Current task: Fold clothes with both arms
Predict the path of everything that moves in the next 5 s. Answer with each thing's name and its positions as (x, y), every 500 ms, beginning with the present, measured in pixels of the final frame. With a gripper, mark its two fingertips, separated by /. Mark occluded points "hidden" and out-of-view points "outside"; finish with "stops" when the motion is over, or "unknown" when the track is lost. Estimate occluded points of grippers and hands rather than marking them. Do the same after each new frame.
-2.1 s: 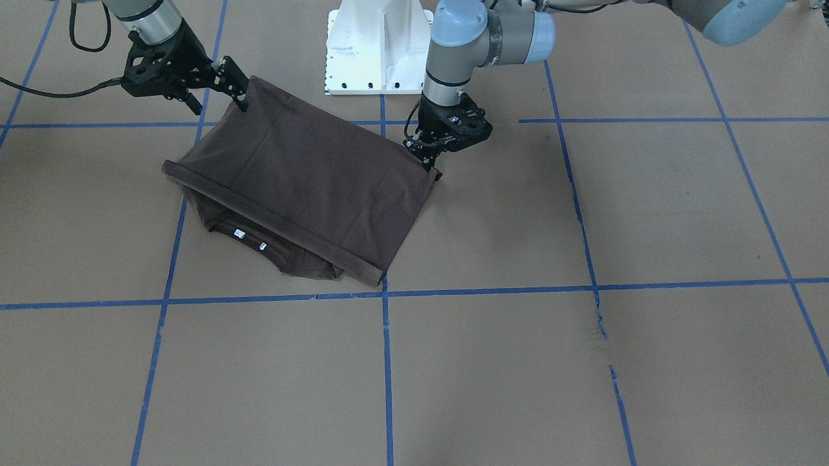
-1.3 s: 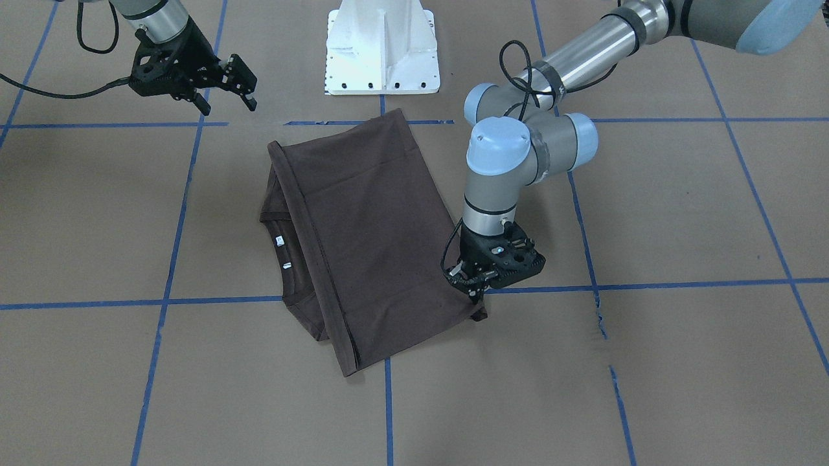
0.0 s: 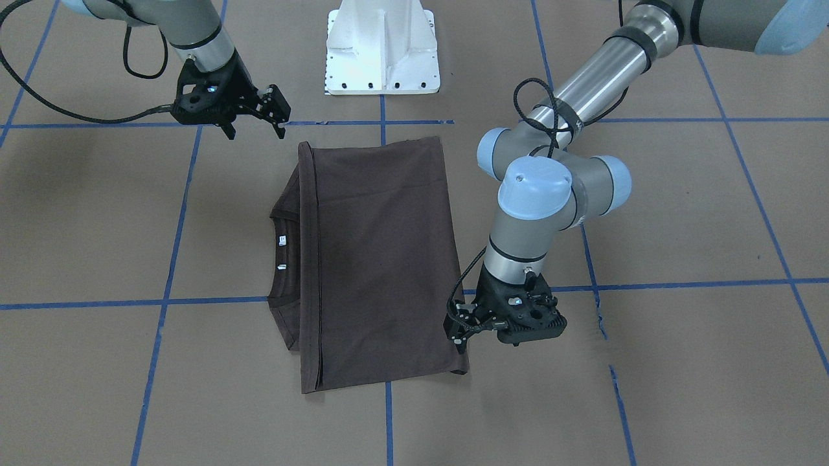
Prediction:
robot's left gripper: (510, 344)/(461, 351) (534, 272)/(482, 276) (541, 249)/(488, 252) (541, 248)/(488, 251) (539, 248)/(487, 251) (538, 248)/(486, 251) (538, 248)/(486, 251) (535, 246)/(484, 249) (533, 245)/(481, 247) (527, 241)/(476, 243) (496, 206)/(453, 212)
robot's right gripper: (282, 137)/(236, 138) (318, 144)/(273, 148) (321, 150)/(279, 156) (319, 157)/(276, 162) (316, 159)/(274, 164) (315, 159)/(273, 164) (313, 161)/(271, 165) (308, 164)/(266, 168) (286, 170)/(243, 173) (258, 175)/(212, 178) (283, 162)/(235, 169)

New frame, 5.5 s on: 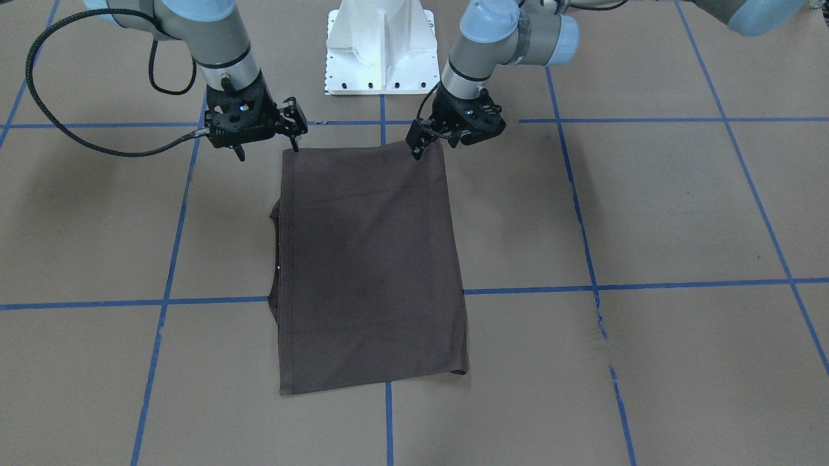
robot's left gripper: (450, 148)/(416, 158) (440, 136)/(411, 147) (441, 139)/(416, 150) (437, 143)/(421, 150) (427, 143)/(426, 144) stops
robot's right gripper: (294, 150)/(245, 159) (293, 150)/(244, 159) (292, 150)/(242, 159) (291, 150)/(241, 159) (291, 150)/(242, 157) (316, 141)/(273, 135) (323, 156)/(287, 141) (319, 168)/(285, 151) (317, 170)/(282, 152) (316, 170)/(284, 154) (306, 166)/(298, 163)

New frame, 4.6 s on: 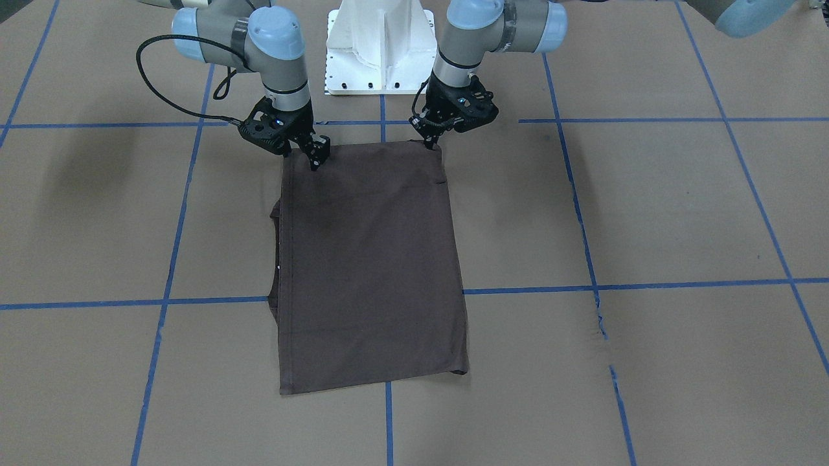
robot's left gripper: (429, 147)/(428, 148) (430, 149)/(429, 149) (430, 149)/(429, 149) (430, 150)/(429, 150) (430, 150)/(429, 150) (430, 149)/(428, 149) (430, 149)/(428, 149) (429, 149)/(428, 149) (429, 148)/(427, 149) (428, 147)/(427, 148) (427, 122)/(426, 123)
robot's right gripper: (314, 169)/(287, 156) (303, 165)/(301, 164) (303, 165)/(302, 164) (313, 168)/(292, 158) (319, 167)/(284, 151) (317, 167)/(284, 152) (316, 167)/(287, 154) (316, 168)/(290, 156) (314, 166)/(303, 161) (316, 165)/(314, 164) (321, 140)/(319, 140)

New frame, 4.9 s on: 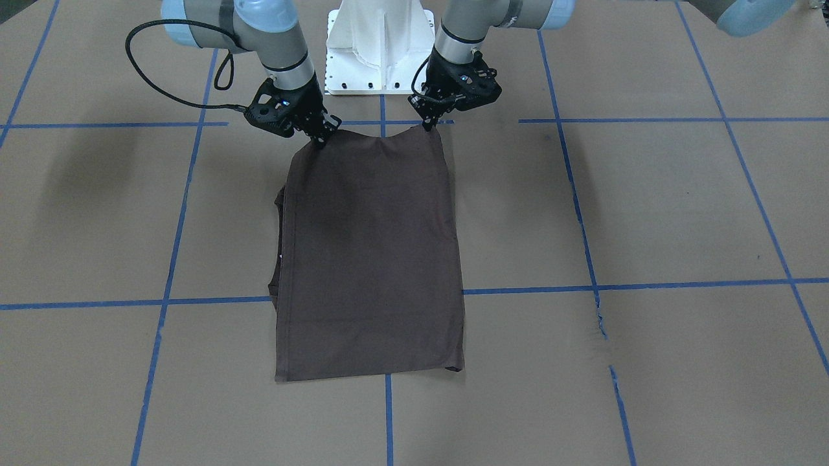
dark brown T-shirt: (369, 255) (374, 240) (378, 225) (381, 228) (381, 244) stops
robot's left gripper: (428, 130)/(427, 131) (431, 73)/(430, 73) (435, 78)/(433, 78) (449, 145)/(448, 145) (458, 195)/(457, 195) (481, 275)/(469, 278) (565, 326)/(521, 337) (659, 327)/(605, 331) outside/(774, 267) outside outside
robot's right gripper: (321, 147)/(319, 147) (316, 104)/(314, 104) (319, 128)/(317, 127) (318, 197)/(316, 197) (330, 236)/(328, 235) (327, 300)/(317, 294) (299, 352)/(255, 330) (166, 368)/(114, 353) outside outside outside

